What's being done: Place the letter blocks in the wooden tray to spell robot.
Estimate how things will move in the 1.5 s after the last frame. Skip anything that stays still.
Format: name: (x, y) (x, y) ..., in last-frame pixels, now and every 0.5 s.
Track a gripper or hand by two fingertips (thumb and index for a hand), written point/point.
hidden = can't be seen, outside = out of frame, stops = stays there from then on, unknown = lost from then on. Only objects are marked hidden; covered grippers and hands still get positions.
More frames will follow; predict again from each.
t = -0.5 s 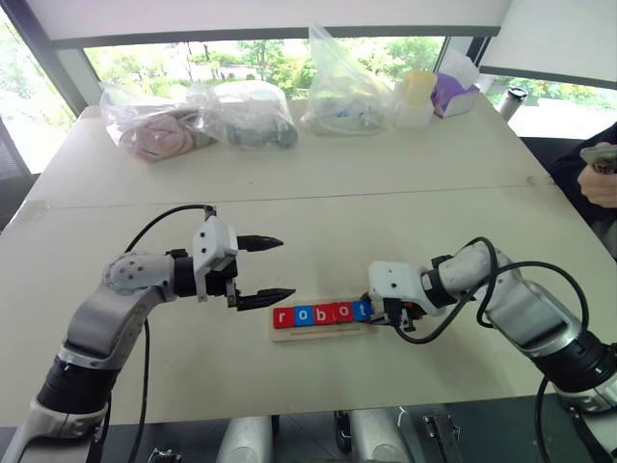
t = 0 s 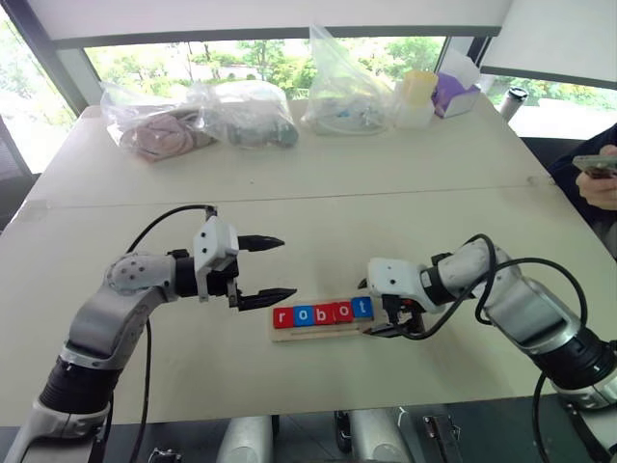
right gripper: (358, 287)/(362, 332) (359, 245)/(356, 287) (358, 251)/(355, 292) (355, 254)/(352, 296)
human hand: (604, 150)/(603, 180) (602, 160)/(609, 180) (598, 161)/(590, 203) (590, 164)/(577, 180)

